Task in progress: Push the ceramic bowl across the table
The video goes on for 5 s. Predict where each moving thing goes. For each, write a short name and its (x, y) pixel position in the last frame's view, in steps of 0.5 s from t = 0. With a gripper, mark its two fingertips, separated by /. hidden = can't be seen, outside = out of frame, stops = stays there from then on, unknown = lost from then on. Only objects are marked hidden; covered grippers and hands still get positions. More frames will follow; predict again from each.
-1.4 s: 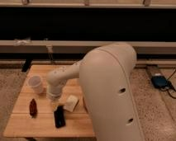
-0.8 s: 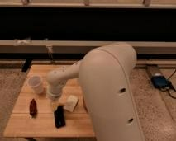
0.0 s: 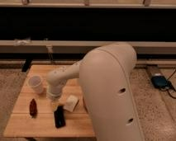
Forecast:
orange ceramic bowl: (97, 100) (97, 100) (97, 100) (97, 100) (97, 100) (97, 100) (97, 100) (97, 100) (97, 100) (96, 96) (96, 92)
robot's right gripper: (53, 112)/(46, 99) (53, 112)/(46, 99) (55, 110)/(49, 96) (67, 103)/(61, 90) (82, 98)/(77, 84) (89, 96)/(86, 83) (93, 99)/(91, 86) (93, 104)/(91, 90) (94, 105)/(92, 91) (96, 100)/(94, 87) (98, 96)/(96, 84)

